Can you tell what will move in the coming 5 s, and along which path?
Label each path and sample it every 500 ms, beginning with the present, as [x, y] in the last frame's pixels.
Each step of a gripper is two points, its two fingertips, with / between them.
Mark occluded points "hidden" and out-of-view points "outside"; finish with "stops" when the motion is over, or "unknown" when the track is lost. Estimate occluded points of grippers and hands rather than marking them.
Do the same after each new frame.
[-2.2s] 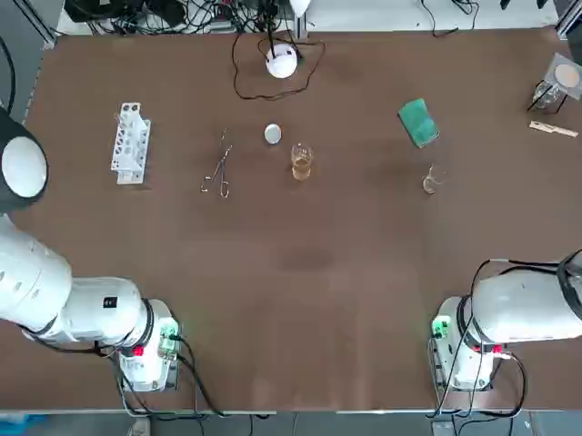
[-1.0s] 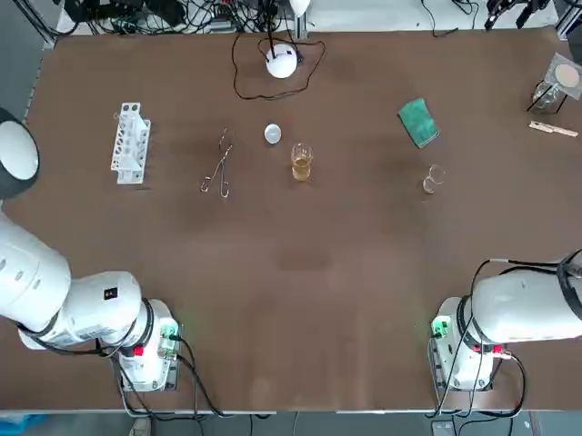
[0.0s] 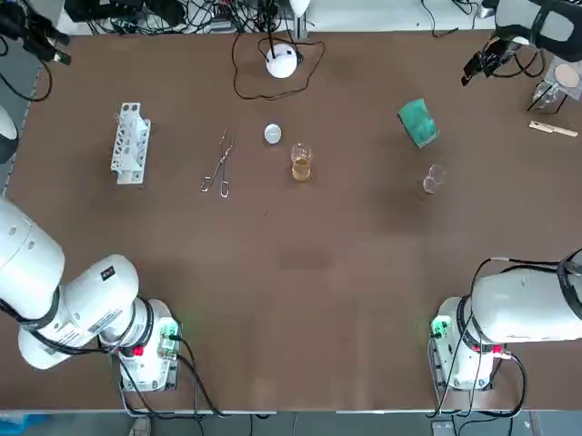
left gripper: [69, 40]/[70, 61] [90, 77]/[87, 99] [113, 95]/[109, 123] [127, 108]/[124, 134] [130, 116]/[127, 137] [128, 116]/[127, 134] [128, 117]/[127, 131] [128, 118]/[128, 129] [129, 118]/[129, 127] [129, 118]/[129, 125] [127, 114]/[127, 121]
right gripper: [464, 84]/[468, 74] [462, 95]/[467, 87] [467, 113]/[472, 106] [467, 127]/[460, 149] [459, 135]/[457, 160] [452, 146]/[453, 174] [447, 158]/[451, 186] [445, 162]/[449, 190] [442, 165]/[446, 193] [439, 166]/[444, 195] [436, 165]/[442, 194]

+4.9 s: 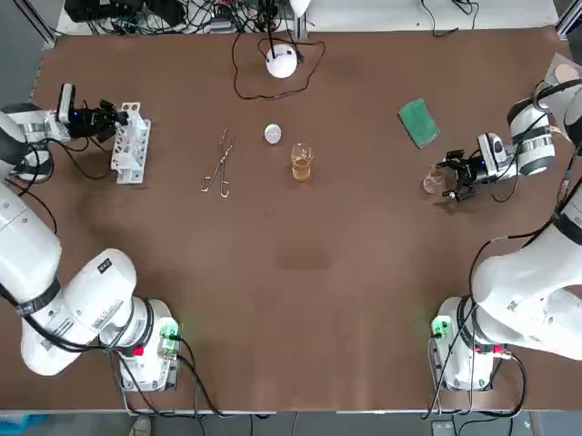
glass test tube: [124, 123] [124, 118] [123, 114] [122, 110] [122, 104] [138, 104] [160, 99] [189, 92] [219, 91] [246, 95] [262, 106]
small clear glass beaker: [434, 179] [434, 179] [434, 179] [434, 179] [434, 179] [434, 179] [432, 177] [425, 172] [415, 168] [403, 165] [390, 162]
left gripper: [127, 115]/[127, 122] [127, 109]/[127, 117] [126, 106]/[125, 113] [123, 101]/[121, 109] [122, 93]/[121, 102] [138, 91]/[137, 100] [164, 85]/[161, 93] [198, 79]/[195, 87] [231, 78]/[229, 87] [260, 82]/[258, 90] [277, 94]/[275, 101]
right gripper: [436, 164]/[443, 193] [431, 169]/[437, 198] [426, 172]/[432, 201] [424, 173]/[430, 203] [422, 176]/[428, 203] [422, 177]/[427, 198] [423, 171]/[426, 192] [416, 165]/[419, 187] [406, 162]/[408, 183] [394, 161]/[396, 179] [380, 161]/[382, 176]

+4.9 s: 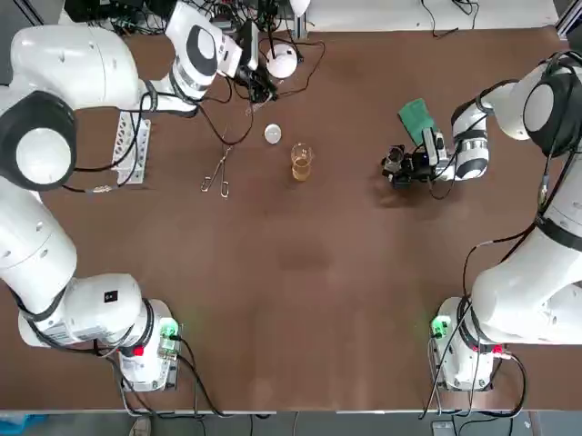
glass test tube: [261, 104] [266, 117] [272, 129] [276, 140] [275, 142] [274, 144] [274, 145] [275, 147] [275, 146] [275, 145] [272, 138]
small clear glass beaker: [393, 163] [379, 162] [365, 161] [354, 161] stops
left gripper: [276, 91]/[274, 98] [282, 107]/[279, 114] [287, 123]/[284, 130] [291, 135]/[288, 143] [287, 140]/[285, 148] [285, 142]/[283, 150] [286, 144]/[284, 153] [286, 147]/[285, 155] [287, 147]/[286, 155] [288, 147]/[287, 156] [286, 141]/[284, 149]
right gripper: [383, 161]/[385, 176] [369, 160]/[370, 175] [356, 160]/[356, 174] [345, 160]/[345, 173] stops

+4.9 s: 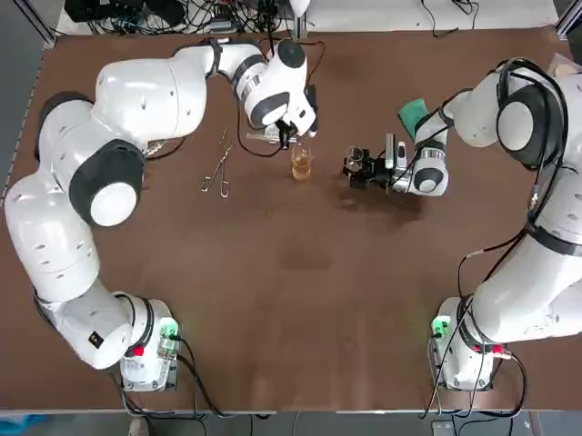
glass test tube: [272, 138] [274, 137] [276, 134] [268, 122] [249, 100] [211, 69] [172, 61] [148, 72] [136, 87] [121, 94] [117, 96]
small clear glass beaker: [354, 161] [354, 161] [354, 161] [352, 160] [347, 160] [336, 161] [326, 158] [316, 154] [309, 150] [305, 150] [302, 152]
left gripper: [286, 141]/[284, 149] [288, 143]/[286, 151] [291, 141]/[288, 150] [283, 126]/[281, 135] [263, 101]/[261, 110] [225, 67]/[224, 76] [188, 54]/[187, 63] [161, 60]/[159, 69] [143, 74]/[141, 84] [124, 81]/[122, 90] [119, 85]/[117, 94]
right gripper: [345, 160]/[345, 173] [345, 160]/[345, 173] [345, 160]/[345, 173] [344, 159]/[343, 173] [339, 160]/[337, 173] [328, 160]/[326, 174] [318, 156]/[316, 171] [308, 152]/[305, 166] [301, 149]/[296, 160] [298, 150]/[293, 159] [294, 152]/[290, 160]

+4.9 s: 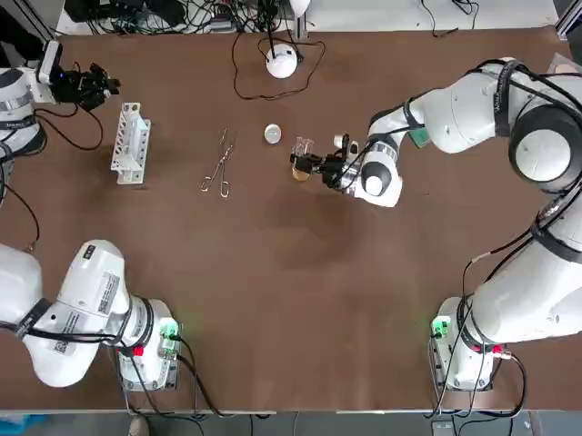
glass test tube: [117, 95] [115, 101] [117, 105] [120, 112] [121, 115] [122, 119] [122, 123] stops
left gripper: [120, 84]/[118, 93] [115, 89]/[114, 97] [119, 94]/[117, 103] [122, 102]/[120, 110] [123, 106]/[122, 114] [125, 111]/[123, 119] [126, 114]/[124, 123] [128, 116]/[126, 125] [129, 118]/[128, 127] [129, 114]/[128, 132] [122, 105]/[119, 132]
right gripper: [295, 152]/[290, 160] [293, 153]/[289, 159] [291, 153]/[287, 157] [290, 152]/[286, 157] [291, 150]/[286, 156] [292, 148]/[286, 155] [294, 145]/[287, 155] [294, 143]/[290, 156] [294, 141]/[293, 157] stops

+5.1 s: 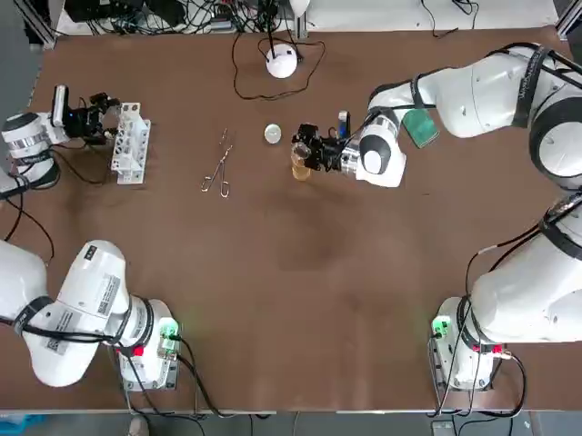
small clear glass beaker: [303, 144] [302, 144] [302, 144] [302, 144] [301, 144] [300, 144] [300, 142] [301, 140] [302, 142] [308, 134] [313, 128]
left gripper: [120, 103]/[117, 132] [100, 89]/[96, 120] [96, 58]/[89, 87] [99, 46]/[94, 71] [106, 46]/[106, 65] [113, 47]/[118, 60] [122, 44]/[129, 56] [121, 39]/[136, 49] [108, 35]/[136, 40] [99, 31]/[129, 33] [94, 27]/[124, 29]
right gripper: [293, 138]/[296, 158] [292, 136]/[296, 158] [292, 136]/[295, 159] [292, 135]/[294, 159] [291, 134]/[294, 160] [291, 134]/[294, 161] [291, 131]/[294, 159] [292, 129]/[296, 155] [293, 132]/[297, 155] [299, 124]/[303, 146] [304, 118]/[308, 139]

